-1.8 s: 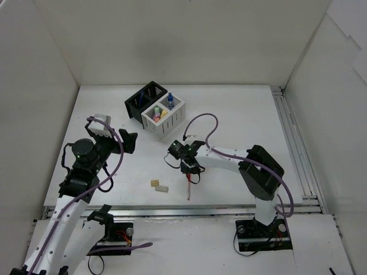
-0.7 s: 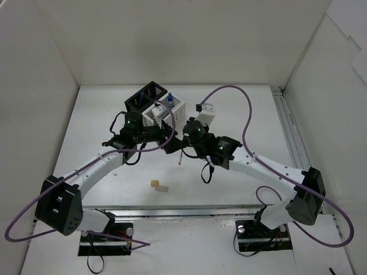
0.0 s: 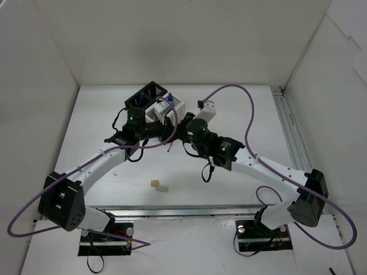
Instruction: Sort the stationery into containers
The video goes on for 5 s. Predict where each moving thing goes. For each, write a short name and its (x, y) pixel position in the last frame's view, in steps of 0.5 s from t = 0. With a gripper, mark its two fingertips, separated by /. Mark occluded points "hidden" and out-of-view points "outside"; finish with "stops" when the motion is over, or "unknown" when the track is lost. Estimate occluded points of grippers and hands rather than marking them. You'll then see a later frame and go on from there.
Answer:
red pen: (175, 136) (139, 98) (138, 90) hidden hidden (135, 105) (135, 105) (135, 105) (135, 105) (135, 105) hidden
robot's left gripper: (183, 134)/(183, 134) (145, 93)/(146, 94) (145, 85)/(146, 85) (141, 87)/(146, 89) (134, 88)/(147, 94) (141, 141)/(159, 143) (145, 182)/(164, 183) (155, 182)/(158, 182) (154, 158)/(158, 158) (149, 74)/(153, 74) (151, 87)/(159, 89)
robot's right gripper: (178, 126)/(182, 127) (200, 118)/(219, 125) (207, 123)/(227, 129) (208, 125)/(227, 131) (212, 129)/(231, 134) (214, 141)/(234, 142) (218, 145)/(239, 147) (220, 146)/(241, 149) (223, 144)/(244, 148) (227, 137)/(248, 141) (225, 137)/(245, 140)

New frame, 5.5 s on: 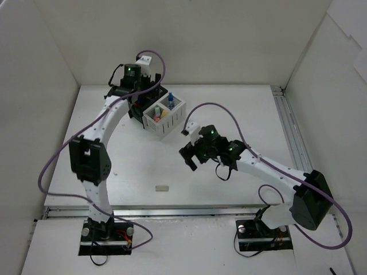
off-white eraser: (162, 188) hidden hidden hidden (163, 153) (164, 150) hidden hidden hidden hidden hidden
robot's left gripper: (140, 88)/(158, 91) (114, 142)/(134, 139) (110, 151)/(129, 146) (134, 153)/(150, 153) (150, 150)/(162, 150) (150, 148)/(163, 149) (163, 150)/(167, 150) (165, 142)/(166, 143) (149, 74)/(150, 74) (153, 80)/(154, 80) (146, 82)/(161, 83)
robot's right gripper: (186, 163)/(199, 149) (165, 202)/(168, 184) (162, 191)/(162, 189) (165, 166)/(166, 164) (166, 159)/(167, 157) (167, 155)/(169, 153) (164, 155)/(166, 154) (160, 157)/(176, 145) (198, 136)/(218, 133) (221, 130)/(241, 132) (225, 127)/(246, 131)

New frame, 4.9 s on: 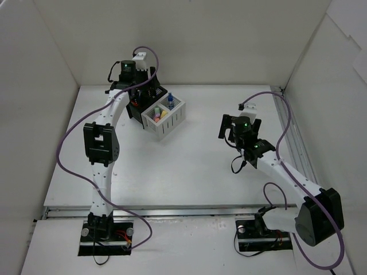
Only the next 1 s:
robot's left gripper: (148, 83)/(160, 84) (129, 95)/(148, 96) (102, 157)/(121, 150)
robot's right gripper: (224, 129)/(244, 132) (237, 133)/(257, 139) (247, 141)/(267, 149)

